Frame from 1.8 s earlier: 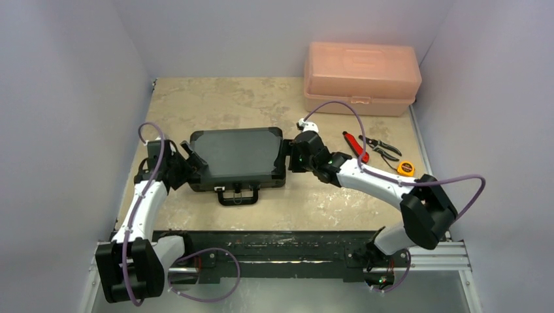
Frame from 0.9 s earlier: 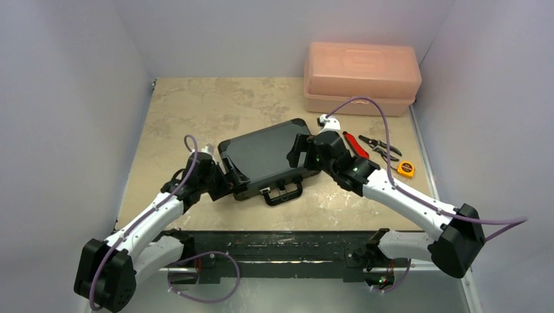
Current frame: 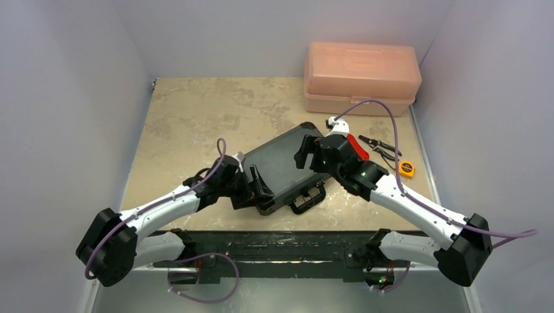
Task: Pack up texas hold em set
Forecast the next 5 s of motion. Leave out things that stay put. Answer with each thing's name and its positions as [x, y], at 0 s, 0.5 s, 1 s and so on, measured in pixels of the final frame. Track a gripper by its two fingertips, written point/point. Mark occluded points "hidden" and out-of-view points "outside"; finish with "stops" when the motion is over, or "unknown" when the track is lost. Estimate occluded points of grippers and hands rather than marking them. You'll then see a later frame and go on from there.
robot's left gripper: [256, 206]/[273, 197] [240, 209]/[261, 205] [240, 186]/[259, 187] [263, 172]/[276, 174] [282, 177]/[285, 177] [286, 182]/[286, 182] stops
robot's right gripper: [296, 156]/[318, 158] [302, 155]/[324, 158] [318, 166]/[340, 172] [318, 190]/[338, 197] [312, 201]/[328, 207] [314, 204]/[323, 208] [318, 208]/[320, 209] [318, 210]/[318, 210] [317, 208]/[317, 208] [314, 203]/[314, 203] [313, 201]/[313, 201]

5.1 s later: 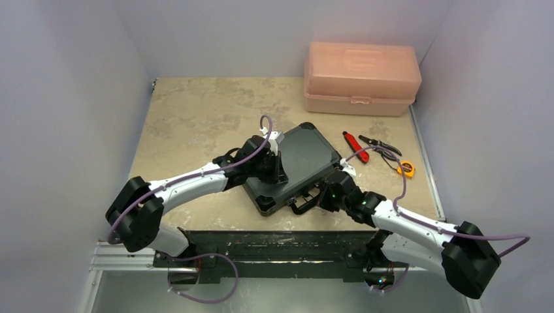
robot's right gripper: [313, 201]/[313, 201] [311, 197]/[311, 197] [309, 193]/[309, 193] [308, 192]/[308, 192] [308, 192]/[308, 192] [310, 190]/[310, 190] [309, 195]/[309, 195] stops

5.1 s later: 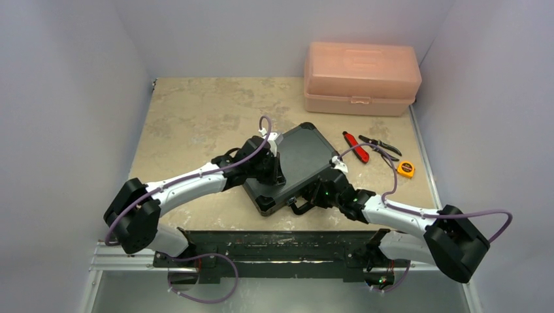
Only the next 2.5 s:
robot's left gripper: [285, 182]/[285, 182] [272, 187]/[275, 188] [256, 182]/[268, 185] [222, 173]/[248, 179] [183, 168]/[212, 173] [180, 170]/[210, 175]
robot's right gripper: [307, 197]/[307, 198] [311, 196]/[314, 197] [314, 187]/[322, 190] [313, 173]/[335, 177] [325, 154]/[348, 158] [335, 152]/[358, 156]

